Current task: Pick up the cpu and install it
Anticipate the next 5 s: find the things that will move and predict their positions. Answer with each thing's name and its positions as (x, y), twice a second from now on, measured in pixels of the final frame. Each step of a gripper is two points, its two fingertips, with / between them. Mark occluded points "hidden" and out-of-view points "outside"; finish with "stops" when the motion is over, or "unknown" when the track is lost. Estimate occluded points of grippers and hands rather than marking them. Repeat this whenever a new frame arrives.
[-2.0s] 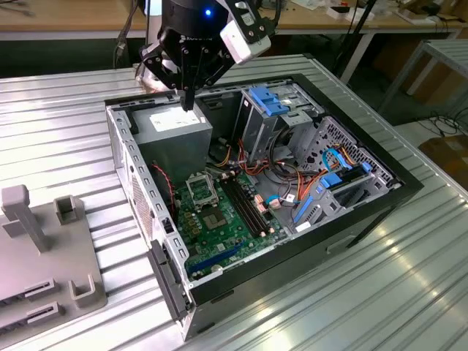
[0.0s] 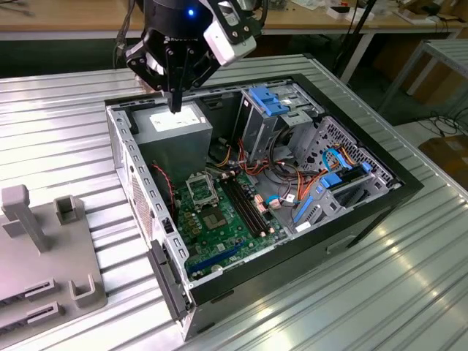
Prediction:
gripper: (175, 109)/(175, 109) (173, 109)/(172, 109) (170, 109)/(170, 109) (168, 110)/(167, 110) (166, 110)/(165, 110) (163, 110)/(163, 110) (161, 111)/(161, 111) (159, 111)/(159, 111) (157, 111)/(156, 112) (155, 112)/(154, 112) (152, 112)/(152, 112)

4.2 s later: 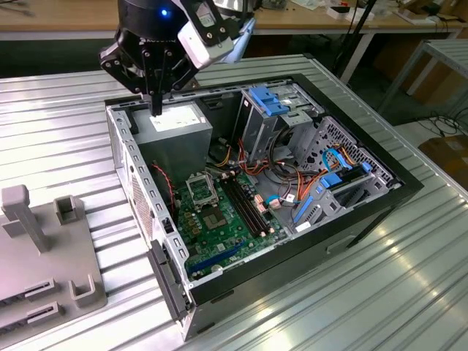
gripper: (156, 112)/(156, 112) (154, 112)/(153, 112) (152, 112)/(151, 112) (149, 113)/(149, 113) (147, 113)/(147, 113) (146, 113)/(145, 113) (145, 113)/(145, 113) (144, 113)/(144, 113) (143, 114)/(142, 114) (139, 114)/(139, 114) (135, 115)/(134, 115)

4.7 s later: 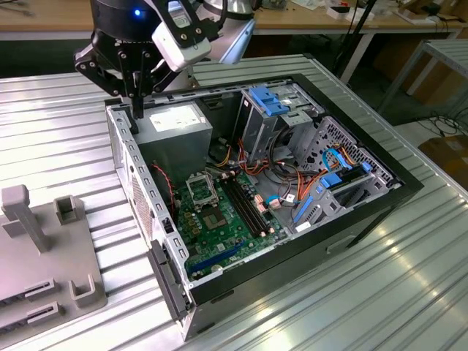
gripper: (137, 115)/(137, 115) (133, 115)/(133, 115) (130, 116)/(130, 116) (128, 116)/(128, 116) (127, 116)/(127, 116) (126, 116)/(126, 116) (124, 116)/(124, 117) (122, 117)/(122, 117) (120, 117)/(120, 117) stops

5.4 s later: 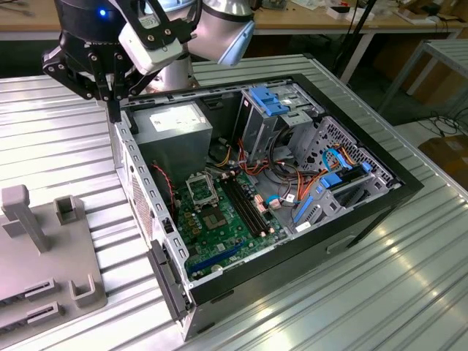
gripper: (115, 118)/(115, 118) (114, 118)/(113, 118) (113, 118)/(112, 118) (111, 118)/(111, 118) (111, 118)/(110, 119) (107, 119)/(107, 119) (105, 119)/(104, 120) (103, 120)/(103, 120) (101, 120)/(101, 120) stops

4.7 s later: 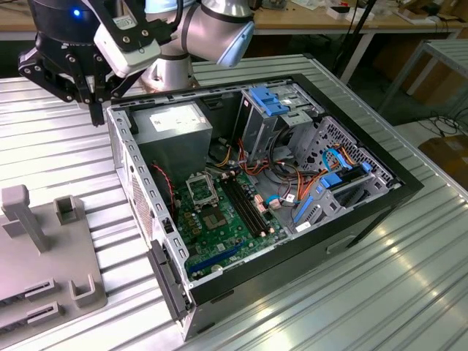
gripper: (99, 120)/(99, 120) (97, 121)/(97, 121) (96, 121)/(95, 121) (94, 121)/(93, 121) (92, 122)/(92, 122) (91, 122)/(90, 122) (88, 122)/(88, 122) (86, 122)/(86, 123) (82, 123)/(82, 123) (77, 124)/(76, 124) (73, 125)/(73, 125)

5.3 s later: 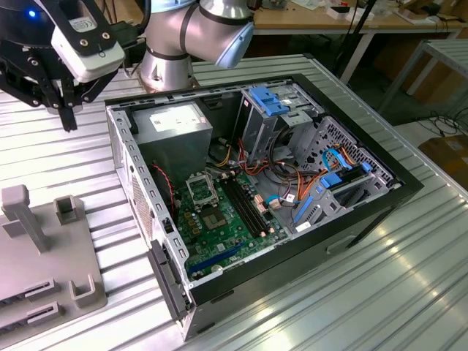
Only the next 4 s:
gripper: (71, 125)/(71, 125) (68, 126)/(67, 126) (68, 126)/(67, 126) (66, 126)/(66, 126) (64, 126)/(63, 127) (61, 127)/(61, 127) (59, 127)/(58, 127) (56, 128)/(55, 128) (53, 128)/(52, 128)

